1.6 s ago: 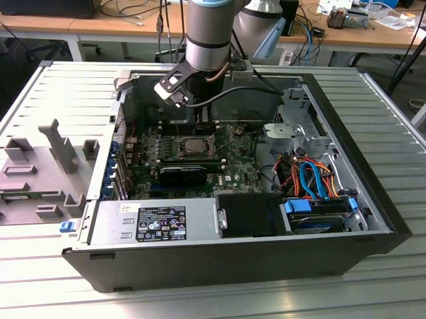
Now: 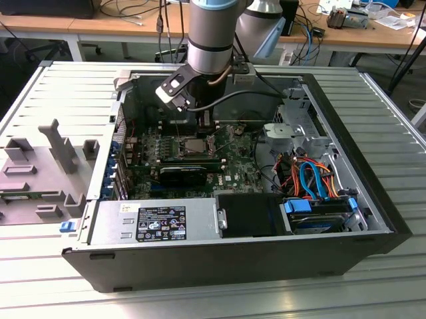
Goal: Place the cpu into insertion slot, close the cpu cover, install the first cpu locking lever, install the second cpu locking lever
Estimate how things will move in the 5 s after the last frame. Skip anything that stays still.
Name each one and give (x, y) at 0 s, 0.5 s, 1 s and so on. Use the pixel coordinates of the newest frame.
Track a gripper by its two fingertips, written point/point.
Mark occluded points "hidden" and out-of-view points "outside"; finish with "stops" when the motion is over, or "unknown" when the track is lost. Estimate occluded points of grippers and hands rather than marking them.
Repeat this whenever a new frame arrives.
gripper: (201, 137)/(201, 137) (204, 139)/(204, 139) (212, 140)/(212, 139) (218, 138)/(218, 138) (223, 135)/(223, 135) (226, 134)/(226, 134) (230, 133)/(230, 133) (235, 132)/(235, 132) (239, 132)/(239, 132) stops

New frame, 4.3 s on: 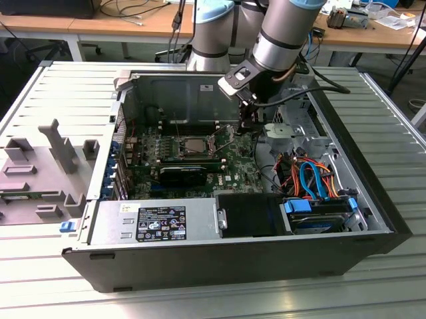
metal CPU socket cover: (222, 139) (222, 139) (222, 139) (222, 139) (222, 139) (222, 139) (222, 138) (221, 138) (221, 138) (217, 137) (214, 137)

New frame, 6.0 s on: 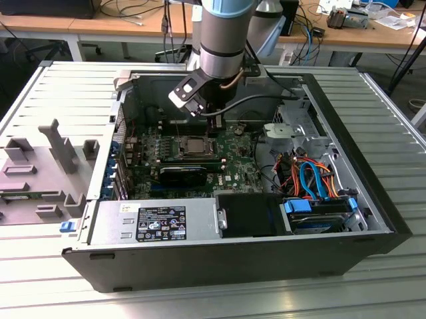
gripper: (212, 137)/(212, 137) (207, 138)/(207, 137) (202, 138)/(202, 138) (197, 139)/(197, 139) (193, 141)/(193, 140) (192, 142)/(192, 142) (191, 144)/(191, 144) (191, 146)/(191, 146) (190, 148)/(190, 148) (190, 146)/(190, 146) (194, 144)/(194, 143)

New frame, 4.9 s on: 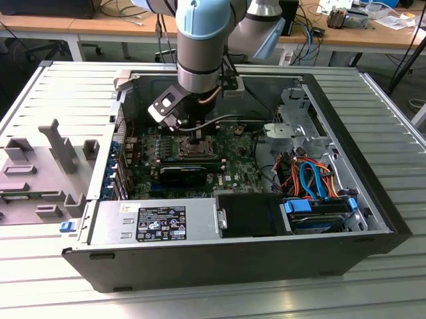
gripper: (193, 144)/(193, 144) (196, 140)/(196, 140) (196, 136)/(196, 136) stops

